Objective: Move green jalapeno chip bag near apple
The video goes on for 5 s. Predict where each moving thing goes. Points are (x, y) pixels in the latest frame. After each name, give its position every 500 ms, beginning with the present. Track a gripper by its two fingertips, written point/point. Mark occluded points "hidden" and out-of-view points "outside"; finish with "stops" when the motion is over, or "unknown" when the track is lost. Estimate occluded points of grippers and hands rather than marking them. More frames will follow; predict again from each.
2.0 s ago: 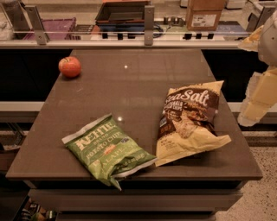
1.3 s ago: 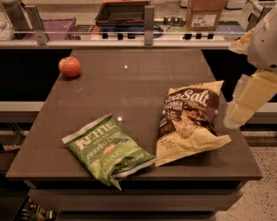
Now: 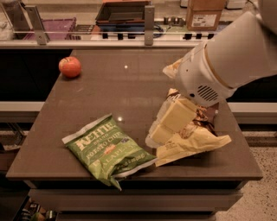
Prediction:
robot gripper: (151, 145)/(164, 71) (128, 149)/(144, 78) (113, 156)/(131, 87) (112, 169)/(128, 103) (113, 180)/(127, 112) (113, 184)/(126, 114) (114, 185)/(125, 114) (113, 187)/(123, 116) (112, 187)/(121, 121) (113, 183)/(121, 127) (114, 174)/(120, 136)

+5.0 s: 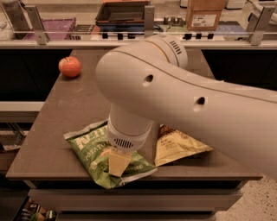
green jalapeno chip bag: (109, 151) (111, 147) (114, 143) (120, 133) (129, 111) (133, 88) (128, 66) (115, 60) (107, 58) (112, 58) (115, 58)
robot gripper: (114, 174)/(120, 136) (119, 156)/(120, 147) (122, 149)/(123, 144) (129, 138)/(130, 133) (138, 118)/(139, 113) (142, 96)/(143, 92) (136, 75)/(137, 71) (123, 67)/(124, 63) (115, 64)/(116, 60) (119, 64)/(121, 60) (122, 63)/(123, 60)

